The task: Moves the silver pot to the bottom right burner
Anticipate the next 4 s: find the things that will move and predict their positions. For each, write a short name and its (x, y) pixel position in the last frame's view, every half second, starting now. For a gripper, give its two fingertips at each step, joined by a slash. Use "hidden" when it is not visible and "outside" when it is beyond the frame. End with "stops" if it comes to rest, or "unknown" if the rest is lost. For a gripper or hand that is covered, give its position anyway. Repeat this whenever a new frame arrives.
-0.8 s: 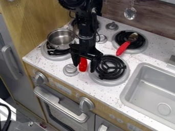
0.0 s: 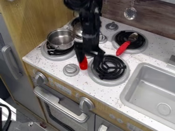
silver pot: (61, 40) (61, 40) (61, 40) (61, 40) (61, 40) (64, 37) (89, 39) (108, 53) (111, 59)
black robot gripper: (80, 62)/(95, 69) (71, 43)/(86, 49) (63, 38)/(78, 43) (65, 43)/(78, 47) (70, 44)/(74, 46) (73, 40)/(76, 41) (99, 44)/(102, 45) (119, 60)/(122, 62) (122, 67)/(125, 69)

